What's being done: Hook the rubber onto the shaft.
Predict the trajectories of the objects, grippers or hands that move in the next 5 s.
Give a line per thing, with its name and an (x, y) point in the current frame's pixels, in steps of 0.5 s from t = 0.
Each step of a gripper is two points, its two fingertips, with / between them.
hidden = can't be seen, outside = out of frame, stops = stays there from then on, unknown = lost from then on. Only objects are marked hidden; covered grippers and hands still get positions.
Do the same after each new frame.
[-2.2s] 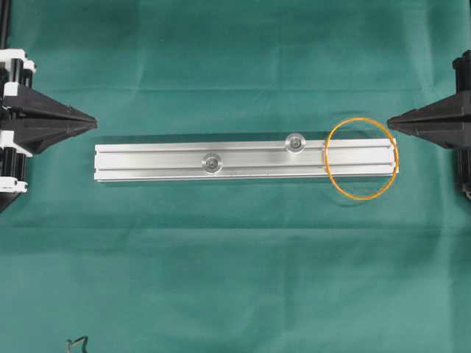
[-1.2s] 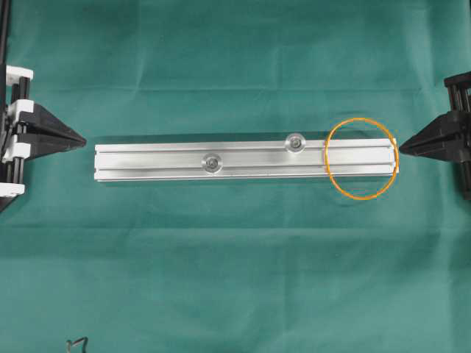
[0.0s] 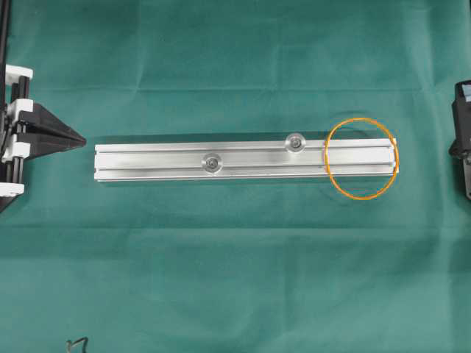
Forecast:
robot's right gripper: (455, 156)/(455, 154) (456, 160)/(456, 150) (455, 183)/(456, 130) (454, 182)/(454, 130) (415, 182)/(417, 128) (384, 182)/(385, 129) (382, 182)/(384, 129) (382, 182)/(384, 129) (382, 182)/(384, 129) (382, 184)/(384, 131) (368, 205)/(368, 155)

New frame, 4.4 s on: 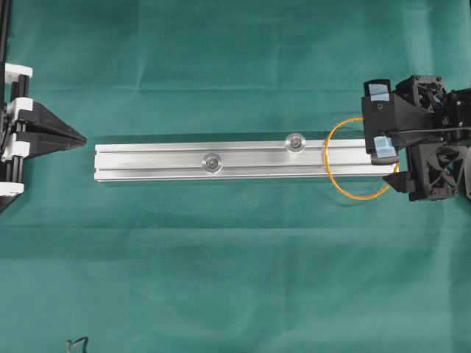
orange rubber ring: (361, 158) (361, 158) (361, 158) (361, 158) (361, 158) (361, 158) (360, 157) (361, 158) (374, 150) (386, 139) (388, 138)
robot's right gripper: (382, 183)/(384, 130) (369, 200)/(369, 148) (361, 217)/(360, 169) (362, 224)/(360, 177) (361, 225)/(360, 179) (360, 213)/(360, 189) (360, 202)/(359, 199) (365, 201)/(365, 198) (382, 189)/(381, 186) (399, 175)/(399, 171) (402, 173)/(402, 170)

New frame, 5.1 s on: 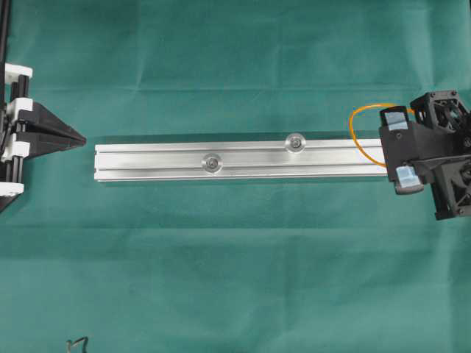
orange rubber ring: (389, 138) (380, 134) (343, 134) (314, 135) (301, 137) (295, 141) (293, 142) (293, 143) (293, 147) (292, 158) (291, 169)
robot's right gripper: (402, 173)/(401, 170) (392, 169)/(392, 165) (352, 169)/(352, 166) (318, 170)/(318, 166) (312, 168)/(312, 165) (304, 171)/(304, 167) (301, 172)/(301, 168) (301, 172)/(301, 168) (300, 178)/(300, 174) (300, 190)/(299, 186) (299, 200)/(299, 196)

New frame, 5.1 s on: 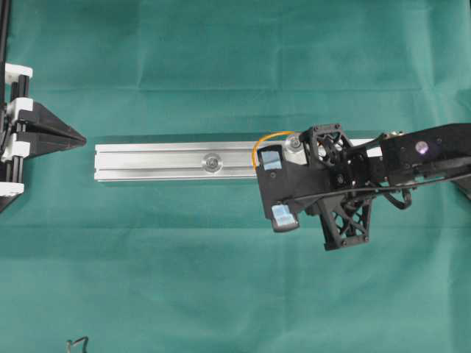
orange rubber ring: (291, 171) (296, 178) (297, 183) (292, 183) (282, 178) (276, 174) (276, 171) (275, 167) (267, 163) (262, 157) (257, 154)
robot's right gripper: (300, 202)/(299, 198) (302, 218)/(302, 214) (304, 226)/(304, 223) (289, 230)/(289, 227) (264, 229)/(265, 226) (249, 220)/(251, 217) (249, 217)/(251, 215) (248, 211)/(251, 210) (227, 197)/(230, 196) (218, 179)/(221, 177) (206, 172)/(209, 171)

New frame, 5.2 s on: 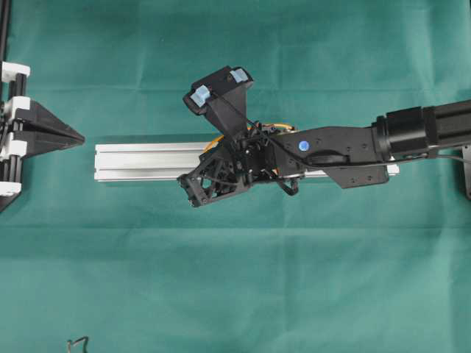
robot's right gripper: (202, 171)/(205, 170) (197, 166)/(200, 166) (195, 169)/(198, 168) (192, 168)/(195, 167) (189, 171)/(192, 171) (193, 178)/(196, 178) (196, 182)/(199, 181) (216, 186)/(219, 186) (228, 182)/(231, 182) (243, 177)/(246, 176) (246, 177)/(249, 176)

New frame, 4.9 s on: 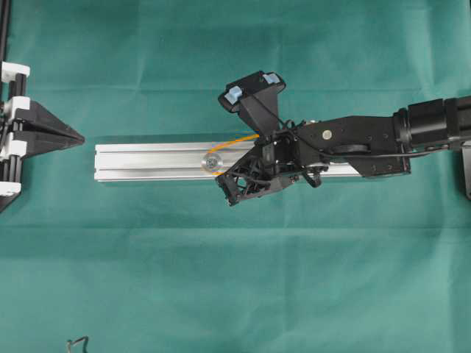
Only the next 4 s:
robot's right gripper: (246, 177)/(249, 176) (228, 180)/(265, 167) (228, 179)/(265, 164) (224, 167)/(262, 152) (237, 145)/(279, 131) (241, 145)/(281, 126) (250, 156)/(273, 115) (254, 158)/(269, 112) unknown

